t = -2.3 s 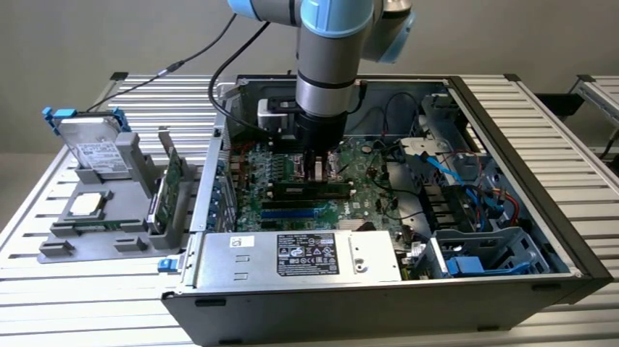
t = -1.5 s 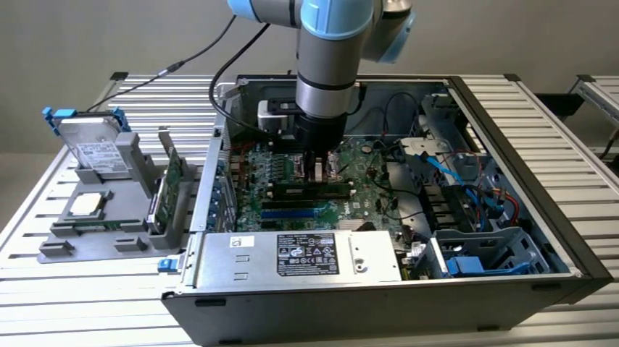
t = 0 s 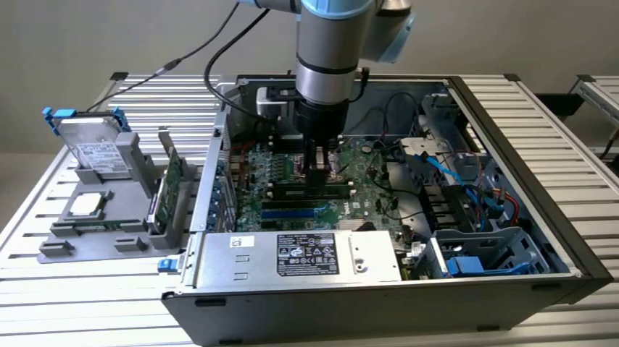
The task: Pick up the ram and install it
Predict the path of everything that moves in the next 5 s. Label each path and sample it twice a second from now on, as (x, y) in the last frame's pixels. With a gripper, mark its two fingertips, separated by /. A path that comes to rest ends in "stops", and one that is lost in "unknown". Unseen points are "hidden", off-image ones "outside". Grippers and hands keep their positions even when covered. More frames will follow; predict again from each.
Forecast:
gripper: (309, 173)/(310, 191) (309, 164)/(311, 183) (309, 164)/(311, 182) (309, 168)/(311, 179) (310, 172)/(310, 175) (310, 174)/(310, 174) (310, 174)/(310, 174) (310, 174)/(310, 174) (310, 174)/(310, 174) (312, 173)/(312, 174) (322, 173)/(322, 173)

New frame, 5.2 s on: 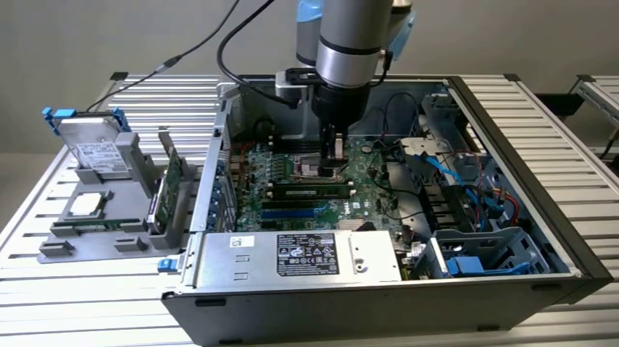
gripper: (326, 173)/(326, 173) (331, 175)/(331, 175) (330, 178)/(330, 178) (330, 182)/(330, 182) (329, 185)/(329, 185) (329, 187)/(329, 187) (330, 181)/(330, 181) (327, 181)/(327, 181) (321, 181)/(321, 181) (315, 181)/(315, 181) (313, 181)/(313, 181)

